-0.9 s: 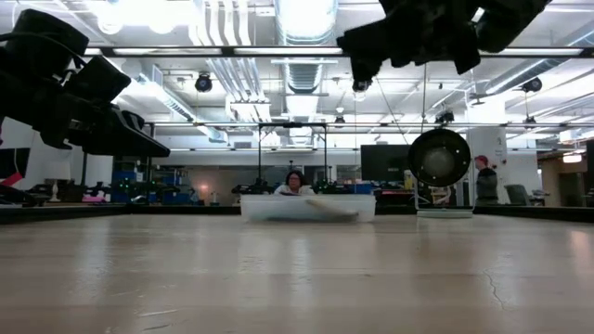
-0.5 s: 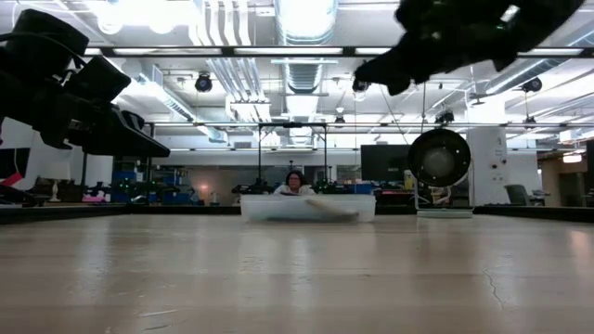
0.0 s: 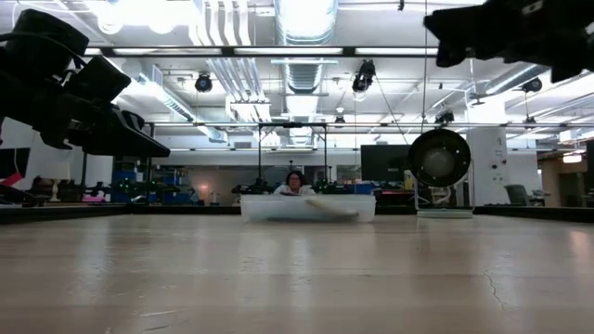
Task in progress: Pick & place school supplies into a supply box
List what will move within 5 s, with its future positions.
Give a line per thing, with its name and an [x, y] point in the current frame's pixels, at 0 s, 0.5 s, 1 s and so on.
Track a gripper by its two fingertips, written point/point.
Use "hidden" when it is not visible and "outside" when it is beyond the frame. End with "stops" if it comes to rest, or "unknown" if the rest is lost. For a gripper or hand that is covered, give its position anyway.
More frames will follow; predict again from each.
robot's right gripper: [425, 19]/[420, 23] [461, 15]/[455, 17] [460, 41]/[457, 44] [465, 51]/[461, 54] [452, 100]/[452, 100] [452, 100]/[452, 100] [452, 100]/[452, 100] [452, 100]/[452, 99] [452, 100]/[452, 99] [452, 100]/[452, 99] [455, 95]/[454, 95]

